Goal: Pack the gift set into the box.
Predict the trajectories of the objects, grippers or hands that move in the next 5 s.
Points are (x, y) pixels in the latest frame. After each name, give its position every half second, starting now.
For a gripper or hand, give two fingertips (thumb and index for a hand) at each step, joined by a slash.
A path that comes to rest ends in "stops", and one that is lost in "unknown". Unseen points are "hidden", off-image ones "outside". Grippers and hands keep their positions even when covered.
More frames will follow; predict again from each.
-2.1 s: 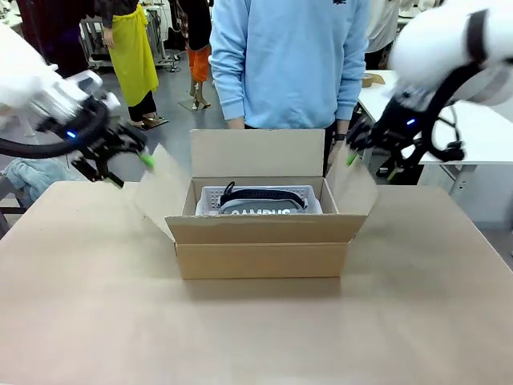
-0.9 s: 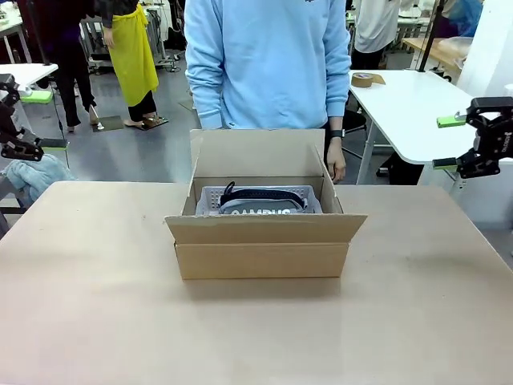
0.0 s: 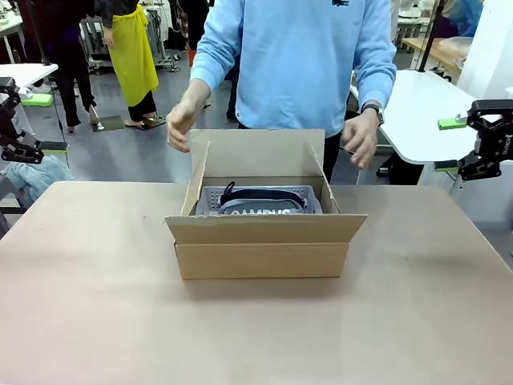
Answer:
brown cardboard box: (261, 210) (261, 210) (262, 228) (261, 228) (260, 230) (266, 238) stops
hand on the left: (186, 140)/(188, 151) (196, 156)/(220, 184) (169, 188)/(188, 205) (245, 203)/(237, 226) (248, 210)/(236, 254) (240, 195)/(210, 229) (241, 192)/(206, 217) stops
hand on the right: (345, 141)/(347, 150) (301, 187)/(306, 195) (307, 183)/(328, 196) (302, 183)/(296, 184) (290, 193)/(303, 192) (302, 226)/(325, 237) (304, 223)/(326, 240) (300, 200)/(319, 216) (299, 191)/(317, 209) stops
robot's left gripper: (51, 104)/(66, 146) (51, 104)/(66, 146) (51, 104)/(66, 146) (51, 104)/(66, 146) (51, 104)/(66, 146) (51, 104)/(66, 146) (51, 104)/(66, 146) (68, 102)/(83, 141) (210, 127)/(203, 130) (194, 131)/(185, 123) (212, 161)/(211, 145)
robot's right gripper: (434, 167)/(437, 128) (434, 167)/(437, 128) (434, 167)/(437, 128) (434, 167)/(437, 128) (434, 167)/(437, 128) (434, 167)/(437, 128) (434, 167)/(437, 128) (419, 169)/(420, 133) (313, 166)/(311, 162) (338, 142)/(347, 146) (310, 156)/(319, 173)

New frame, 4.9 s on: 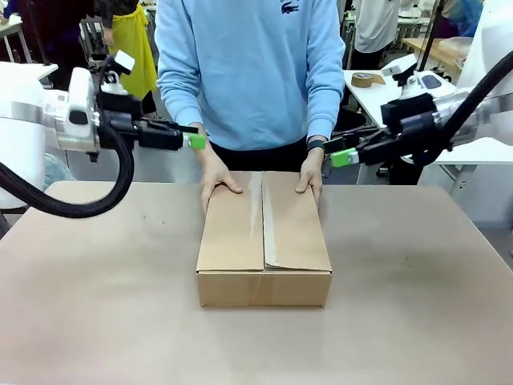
roll of brown packing tape: (362, 80) (362, 80) (362, 80) (362, 80) (362, 80) (362, 80) (362, 80) (361, 85) (359, 93) (332, 106) (293, 114)
hand on the left: (241, 192)/(206, 215) (242, 192)/(206, 215) (242, 192)/(206, 215) (242, 192)/(206, 215) (246, 188)/(214, 209) (266, 169)/(251, 178) (311, 156)/(303, 164) (338, 133)/(333, 148) (350, 103)/(348, 129) (333, 102)/(331, 128) (285, 135)/(284, 142)
hand on the right: (299, 191)/(317, 209) (299, 191)/(317, 209) (298, 191)/(317, 209) (298, 192)/(317, 209) (299, 187)/(314, 203) (305, 161)/(302, 176) (348, 105)/(356, 113) (364, 82)/(379, 87) (355, 86)/(371, 93) (324, 97)/(338, 107) (288, 104)/(301, 118)
robot's left gripper: (206, 144)/(201, 133) (229, 230)/(236, 205) (246, 243)/(250, 217) (243, 238)/(246, 214) stops
robot's right gripper: (321, 151)/(328, 162) (285, 192)/(292, 217) (289, 209)/(293, 233) stops

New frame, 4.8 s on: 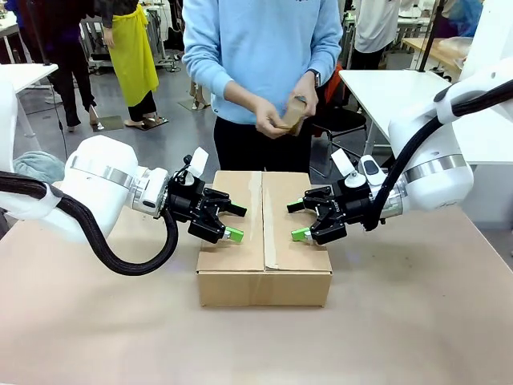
roll of brown packing tape: (296, 111) (288, 118) (279, 126) (271, 134) (266, 136) (266, 136) (265, 136) (266, 138) (267, 139) (267, 138) hidden
hand on the left: (289, 126)/(286, 132) (279, 149)/(281, 156) (270, 207)/(272, 215) (267, 281)/(264, 289) (265, 290)/(261, 299) (279, 298)/(271, 307) (309, 278)/(275, 294) (307, 243)/(275, 268) (305, 208)/(274, 243) (303, 182)/(274, 219) (301, 173)/(273, 210)
hand on the right: (289, 103)/(303, 115) (285, 105)/(298, 122) (278, 116)/(290, 134) (268, 132)/(281, 147) (264, 137)/(277, 151) (263, 139)/(277, 152) (263, 139)/(276, 152) (264, 138)/(276, 152) (265, 137)/(276, 152) (265, 133)/(279, 149) (266, 138)/(280, 151)

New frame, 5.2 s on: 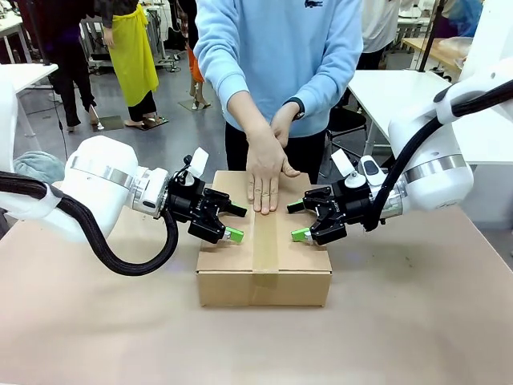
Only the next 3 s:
roll of brown packing tape: hidden hidden (277, 156) (294, 164) (305, 173) (310, 177) (305, 178)
hand on the left: (300, 173)/(273, 210) (296, 169)/(273, 201) (285, 150)/(274, 171) (281, 162)/(273, 176) (250, 169)/(244, 179) (222, 173)/(217, 183) (223, 172)/(219, 181)
hand on the right: (267, 143)/(279, 154) (270, 161)/(280, 170) (276, 144)/(279, 160) (292, 165)/(301, 170) (303, 173)/(312, 178) (308, 176)/(316, 183) (302, 173)/(311, 183)
robot's left gripper: (244, 238)/(247, 214) (244, 239)/(247, 214) (244, 238)/(247, 213) (244, 238)/(247, 213) (244, 238)/(247, 213) (216, 203)/(226, 173) (99, 196)/(111, 171)
robot's right gripper: (288, 211)/(292, 235) (288, 211)/(292, 235) (288, 211)/(292, 235) (288, 211)/(292, 235) (288, 211)/(292, 235) (307, 184)/(314, 211) (412, 157)/(413, 180)

